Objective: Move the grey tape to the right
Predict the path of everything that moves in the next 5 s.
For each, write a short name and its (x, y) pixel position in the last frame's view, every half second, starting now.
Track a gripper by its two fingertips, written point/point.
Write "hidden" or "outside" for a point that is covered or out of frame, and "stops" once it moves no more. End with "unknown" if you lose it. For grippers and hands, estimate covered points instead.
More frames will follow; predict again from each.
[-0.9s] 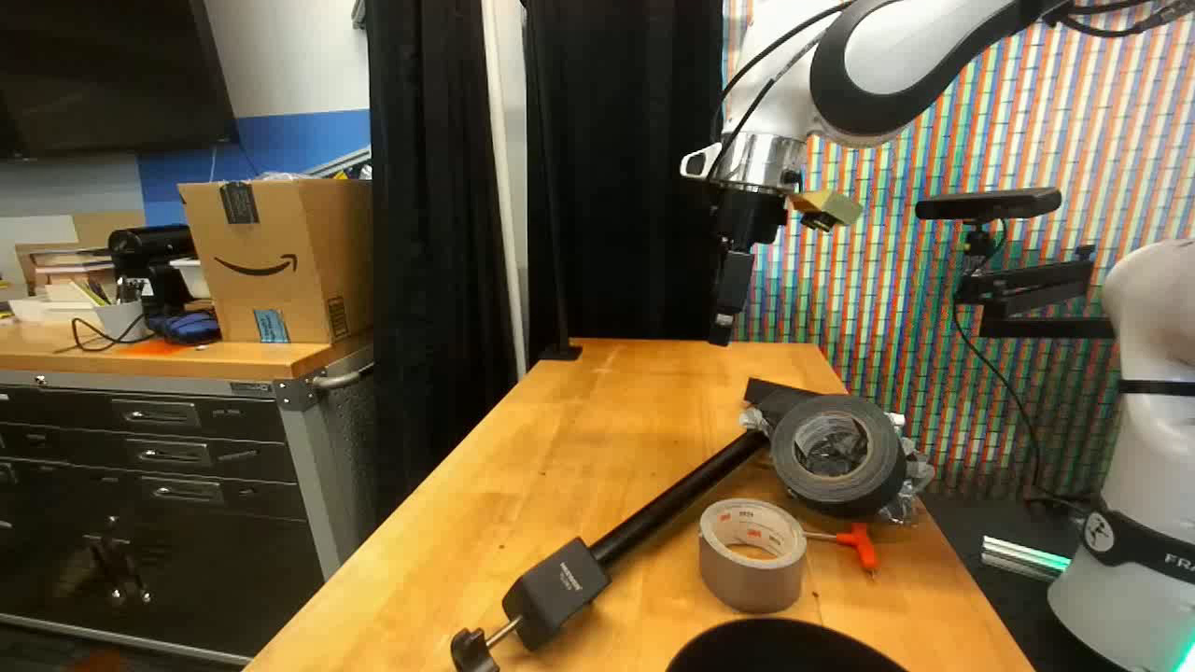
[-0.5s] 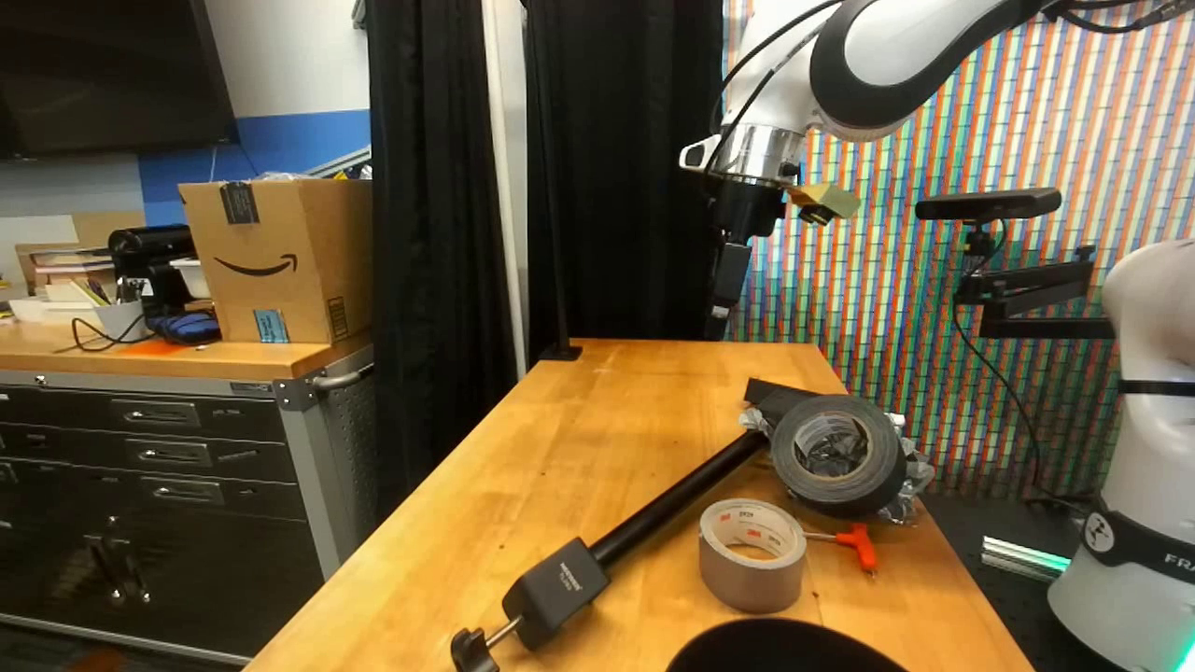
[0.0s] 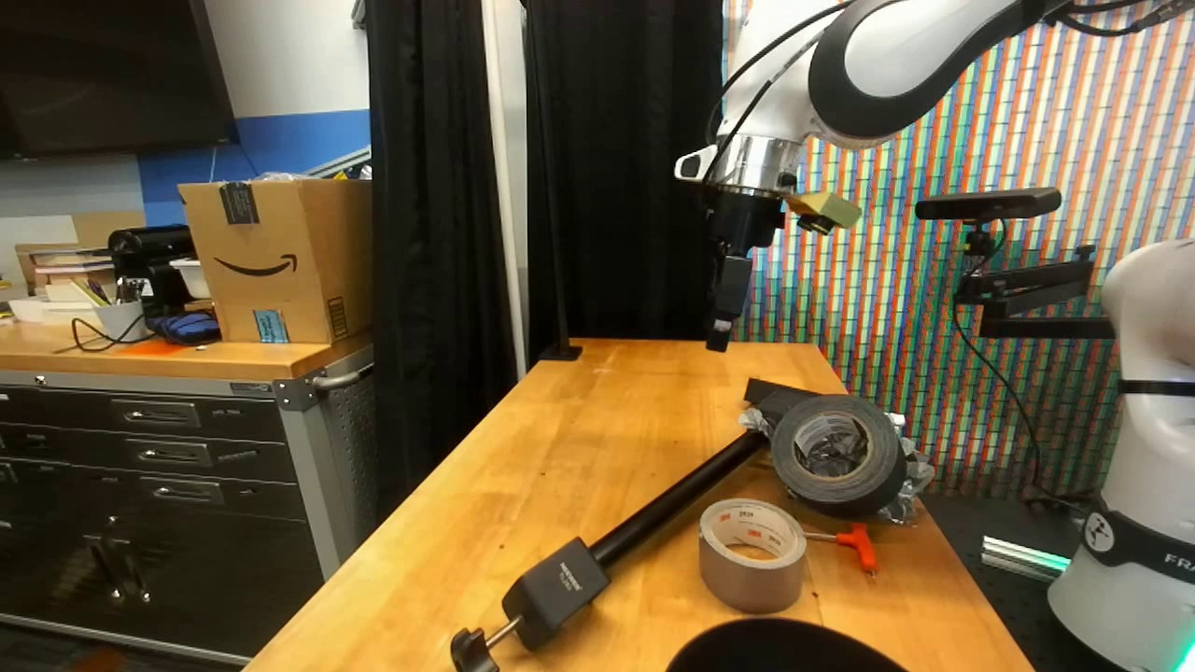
gripper: (711, 330)/(716, 351) (705, 377)/(713, 411) (709, 420)/(720, 465) (733, 429)/(746, 465) (752, 427)/(772, 471) (760, 427)/(784, 475) (735, 409)/(755, 456) (724, 432)/(741, 480) (727, 469)/(744, 524) (726, 480)/(739, 528) (726, 496)/(729, 511)

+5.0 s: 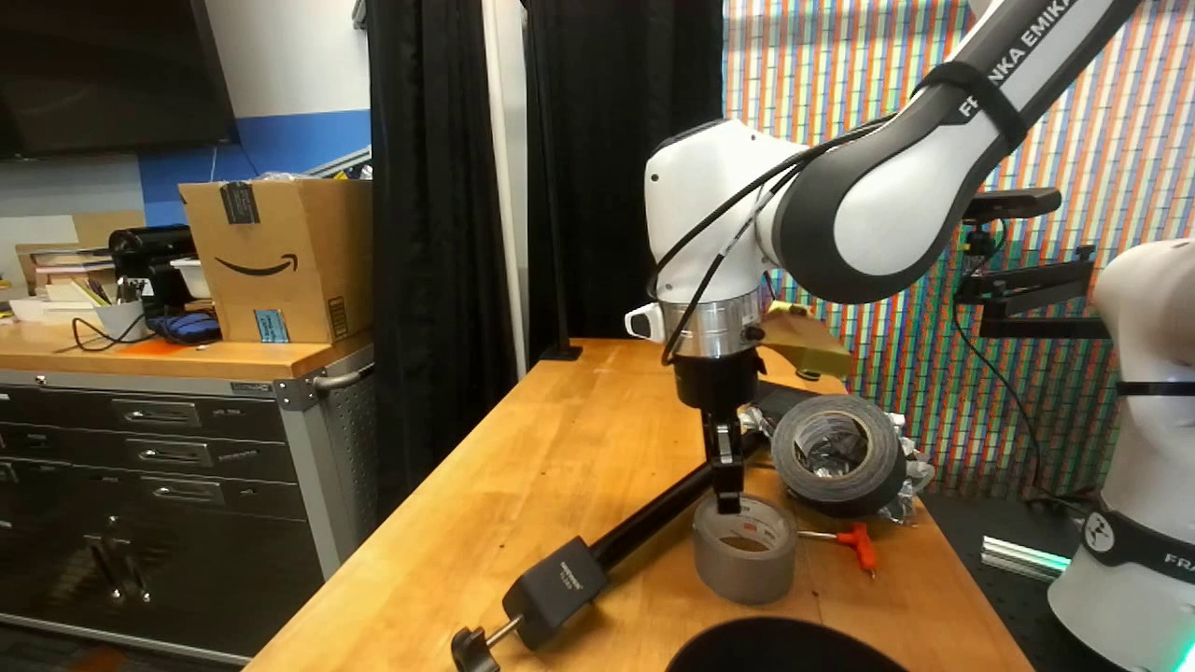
small grey tape roll: (745, 549) (719, 519) (692, 417) (703, 366) (683, 361) (655, 381) (633, 407) stops
gripper: (726, 496)/(729, 511) (717, 478)/(717, 484) (701, 387)/(699, 391) (717, 339)/(715, 341) (705, 341)/(702, 343) (669, 359)/(666, 361) (647, 387)/(643, 390) stops

